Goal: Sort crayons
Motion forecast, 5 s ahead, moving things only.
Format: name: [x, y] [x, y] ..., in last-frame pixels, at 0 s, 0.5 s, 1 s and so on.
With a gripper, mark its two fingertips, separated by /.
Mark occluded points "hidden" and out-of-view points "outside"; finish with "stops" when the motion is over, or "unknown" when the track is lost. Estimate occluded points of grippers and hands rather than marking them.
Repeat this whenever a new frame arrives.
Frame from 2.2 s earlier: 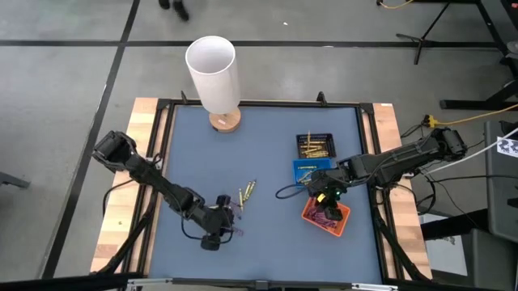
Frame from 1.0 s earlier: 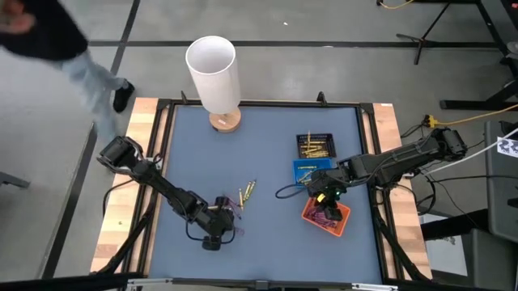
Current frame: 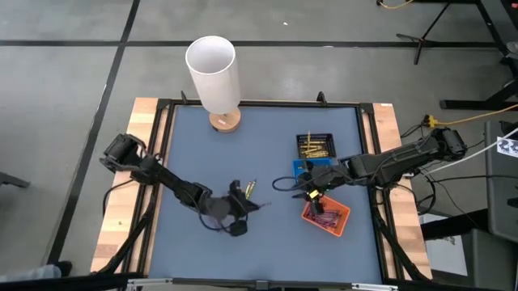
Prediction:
purple crayon: [261, 206] [273, 187] [274, 186] [274, 186] [274, 187] [274, 187] [274, 187] [274, 187] [274, 187] [274, 187] [282, 185]
robot's left gripper: [259, 208]/[259, 208] [269, 189]/[269, 189] [272, 188]/[272, 188] [272, 188]/[272, 188] [272, 188]/[272, 189] [272, 188]/[272, 189] [272, 188]/[272, 188] [272, 188]/[272, 188] [272, 188]/[272, 188] [272, 186]/[273, 190] [270, 188]/[271, 196]
robot's right gripper: [292, 197]/[291, 191] [287, 193]/[286, 186] [278, 187]/[278, 180] [275, 188]/[274, 183] [272, 188]/[272, 187] [272, 188]/[272, 186] [272, 188]/[272, 186] [272, 187]/[272, 185] [271, 188]/[271, 186] [271, 187]/[271, 185] [280, 187]/[280, 185]

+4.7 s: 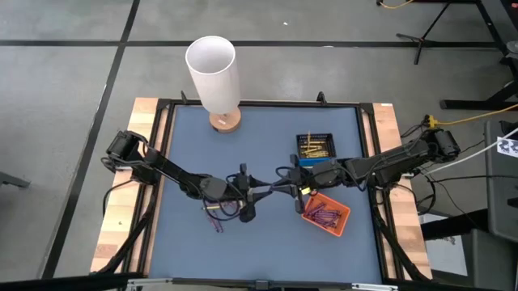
purple crayon: [274, 187] [296, 193] [318, 207] [320, 210] stops
robot's left gripper: [272, 185]/[273, 192] [269, 190]/[270, 198] [269, 191]/[270, 198] [267, 191]/[268, 198] [256, 187]/[258, 194] [240, 191]/[244, 196] [239, 195]/[243, 199] [239, 191]/[244, 195] stops
robot's right gripper: [271, 188]/[271, 186] [292, 191]/[292, 189] [321, 207]/[321, 205] stops

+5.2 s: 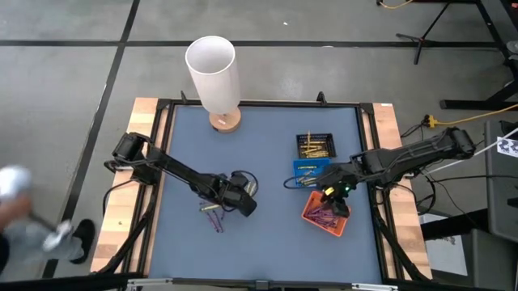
yellow crayon: hidden [294, 168] [306, 155] [316, 149] stops
robot's left gripper: [244, 194]/[245, 194] [277, 183]/[277, 184] [303, 156]/[303, 156] [319, 145]/[319, 145] [317, 143]/[319, 146] [317, 141]/[319, 147] [309, 146]/[311, 151] [290, 160]/[291, 165] [257, 178]/[258, 184] [241, 193]/[243, 199] [234, 193]/[236, 198]
robot's right gripper: [322, 210]/[321, 203] [329, 201]/[327, 194] [329, 195]/[327, 187] [329, 195]/[327, 187] [327, 191]/[326, 184] [327, 191]/[326, 184] [327, 191]/[325, 183] [320, 180]/[320, 172] [292, 186]/[292, 177] [273, 191]/[271, 183] [258, 191]/[256, 183]

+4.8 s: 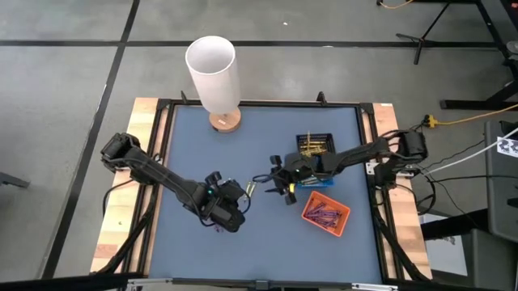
yellow-green crayon: [253, 189] [253, 189] [253, 189] [253, 189] [254, 190] [261, 188] [276, 184] [290, 181] [303, 178] stops
robot's left gripper: [235, 193]/[238, 198] [234, 194]/[237, 198] [234, 194]/[237, 199] [234, 194]/[237, 199] [234, 194]/[237, 199] [234, 195]/[237, 199] [235, 194]/[237, 199] [235, 190]/[238, 195] [221, 191]/[223, 196] [211, 199]/[213, 204] [209, 199]/[211, 203]
robot's right gripper: [265, 191]/[263, 184] [253, 193]/[250, 186] [255, 192]/[253, 186] [257, 193]/[255, 186] [257, 190]/[257, 190] [264, 188]/[263, 187] [284, 183]/[284, 182] [311, 178]/[310, 177] [314, 173]/[314, 172] stops

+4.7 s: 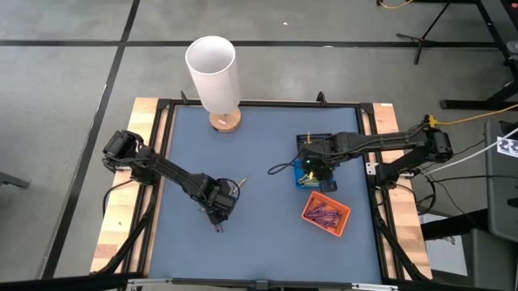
purple crayon: hidden hidden hidden hidden [265, 184] [274, 182] [280, 180] stops
robot's left gripper: [210, 199]/[212, 203] [209, 199]/[211, 204] [212, 202]/[212, 203] [218, 199]/[218, 200] [248, 192]/[249, 193] [277, 181]/[277, 181] stops
robot's right gripper: [317, 176]/[315, 169] [315, 176]/[314, 169] [311, 176]/[310, 168] [300, 174]/[299, 167] [287, 172]/[286, 165] [283, 180]/[281, 172] [280, 183]/[278, 175] [282, 184]/[279, 176] stops

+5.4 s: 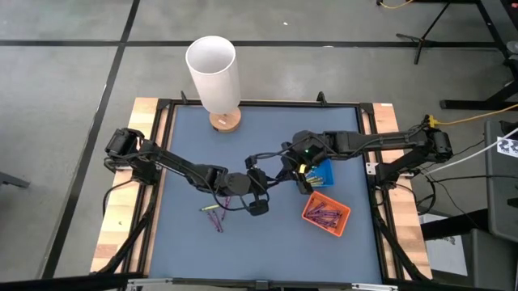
yellow-green crayon: hidden hidden hidden hidden hidden [239, 187] [239, 186] [240, 186] [240, 186] [245, 189] [253, 194]
purple crayon: [280, 180] [295, 191] [310, 202] [319, 210] stops
robot's left gripper: [278, 180]/[278, 182] [277, 182]/[278, 190] [277, 182]/[278, 190] [276, 182]/[278, 190] [259, 185]/[261, 192] [235, 194]/[238, 200] [229, 192]/[233, 198] [230, 192]/[233, 199] [230, 192]/[233, 198] [230, 195]/[232, 198] [233, 197]/[233, 198]
robot's right gripper: [278, 182]/[278, 181] [296, 188]/[295, 187] [323, 206]/[322, 205] [325, 209]/[323, 204] [326, 210]/[322, 202] [326, 210]/[322, 202] [325, 210]/[322, 203] [325, 210]/[322, 203] [325, 210]/[322, 203] [334, 206]/[330, 199] [329, 202]/[325, 195]

